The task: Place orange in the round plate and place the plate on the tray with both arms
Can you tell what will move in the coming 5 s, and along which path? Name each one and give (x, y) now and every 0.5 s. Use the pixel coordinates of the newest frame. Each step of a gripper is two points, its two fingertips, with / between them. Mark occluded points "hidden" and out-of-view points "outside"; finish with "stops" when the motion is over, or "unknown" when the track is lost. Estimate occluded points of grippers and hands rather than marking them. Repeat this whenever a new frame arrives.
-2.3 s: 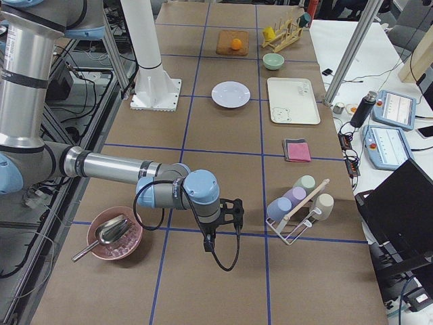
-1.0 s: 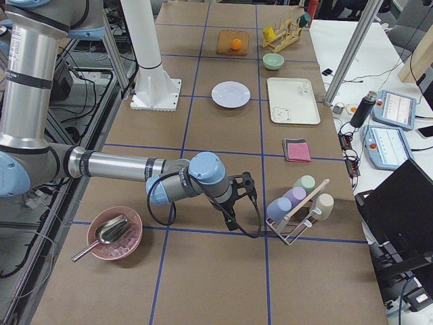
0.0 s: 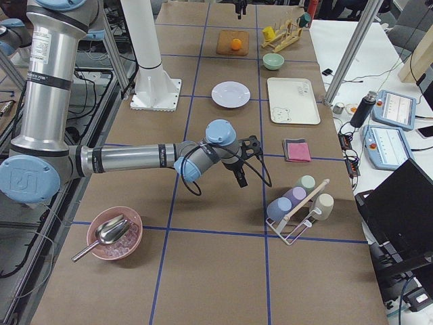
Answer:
orange: (236, 44) (236, 44) (236, 44) (236, 44) (236, 45) (237, 47) (236, 57) (235, 76) (234, 94) stops
robot's left gripper: (244, 14)/(239, 19) (243, 29)/(239, 35) (240, 38)/(236, 44) (239, 41)/(234, 47) (238, 43)/(234, 48) (239, 42)/(236, 47) (237, 60)/(236, 66) (236, 80)/(236, 87) (233, 93)/(233, 101) (235, 90)/(235, 100) (240, 68)/(238, 76)
robot's right gripper: (237, 164)/(244, 183) (236, 162)/(242, 180) (236, 162)/(241, 180) (236, 162)/(241, 180) (236, 162)/(241, 180) (236, 161)/(241, 179) (238, 158)/(242, 176) (241, 154)/(243, 173) (241, 154)/(243, 173) (241, 153)/(244, 172) (242, 140)/(243, 159)

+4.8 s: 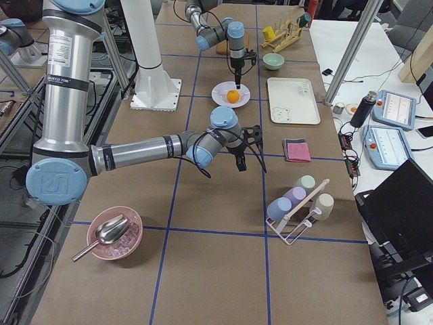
orange: (233, 96) (233, 96) (233, 96) (233, 96) (233, 96) (233, 96) (233, 96) (233, 96) (235, 95) (241, 93) (256, 89)
round white plate: (231, 94) (231, 94) (231, 94) (231, 94) (231, 94) (231, 94) (231, 94) (231, 94) (233, 93) (239, 91) (254, 87)
robot's left gripper: (239, 80)/(238, 89) (242, 47)/(237, 55) (249, 15)/(242, 21) outside outside outside stops
robot's right gripper: (242, 149)/(244, 167) (241, 124)/(239, 142) (233, 101)/(227, 117) (224, 90)/(217, 106) (216, 88)/(208, 102) (215, 92)/(206, 105) (221, 94)/(213, 107) (225, 96)/(218, 105) (225, 100)/(222, 105) (226, 96)/(225, 98) (234, 87)/(233, 88)

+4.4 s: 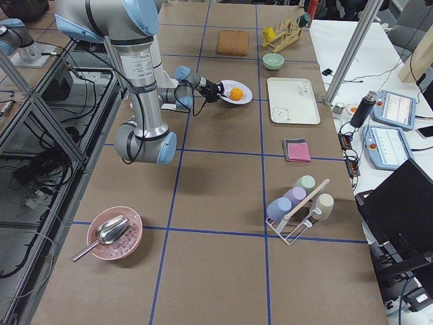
orange: (236, 94) (252, 90) (268, 87) (283, 84) (293, 92) (299, 97) stops
round white plate: (234, 92) (250, 88) (266, 85) (281, 82) (289, 90) (294, 96) stops
robot's right gripper: (225, 98)/(224, 100) (230, 89)/(229, 91) (250, 85)/(249, 87) (274, 85)/(273, 87) (285, 95)/(283, 96) (286, 92)/(281, 97) (280, 83)/(269, 96) (264, 85)/(257, 98) (260, 102)/(258, 116) (257, 141)/(261, 158) (234, 181)/(237, 202)

